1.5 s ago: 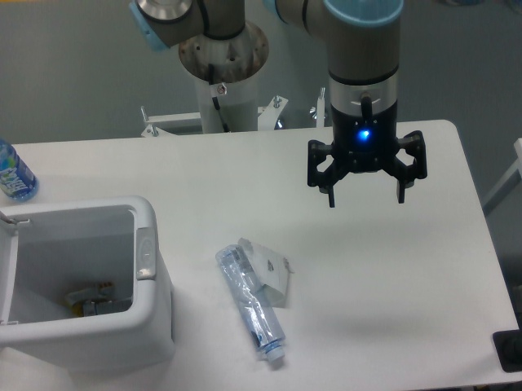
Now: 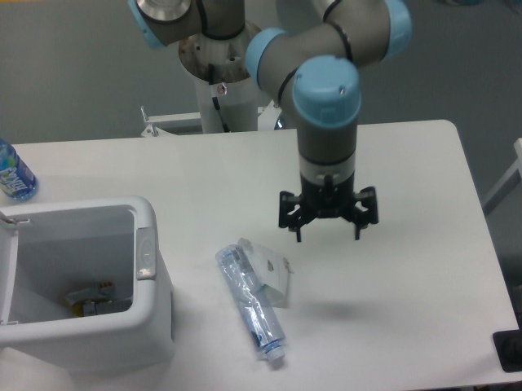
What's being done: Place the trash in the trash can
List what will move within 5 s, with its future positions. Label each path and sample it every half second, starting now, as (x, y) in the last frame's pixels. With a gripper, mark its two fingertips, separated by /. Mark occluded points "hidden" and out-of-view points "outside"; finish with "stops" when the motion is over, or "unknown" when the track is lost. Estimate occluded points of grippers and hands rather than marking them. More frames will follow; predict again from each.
white plastic wrapper: (268, 270) (268, 270) (268, 270) (269, 270) (277, 270) (293, 260) (322, 260) (273, 263) (146, 259) (84, 266) (99, 292)
black two-finger gripper: (299, 241)/(357, 239) (273, 257)/(326, 257) (251, 269)/(302, 271) (248, 276)/(290, 279) (268, 272)/(282, 273) (297, 262)/(302, 262) (335, 256)/(341, 255) (291, 255)/(297, 254) (164, 247)/(171, 247) (78, 244)/(110, 248) (120, 259)/(199, 263)

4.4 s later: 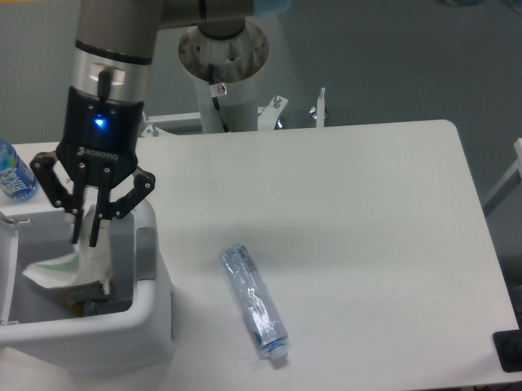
white plastic wrapper: (79, 259) (99, 292) stops
clear plastic bottle: (254, 301) (254, 301) (254, 301) (254, 301) (254, 301) (254, 301) (254, 301) (257, 301) (267, 302) (296, 312) (263, 286)
black two-finger gripper: (75, 243)/(92, 246) (87, 248)/(170, 255) (233, 299)/(300, 291) (281, 333)/(337, 321) (268, 350)/(319, 338) (253, 351)/(302, 341) (252, 346)/(293, 337) (257, 345)/(293, 336) (265, 347)/(300, 338) (295, 360)/(339, 348) (245, 325)/(305, 319)

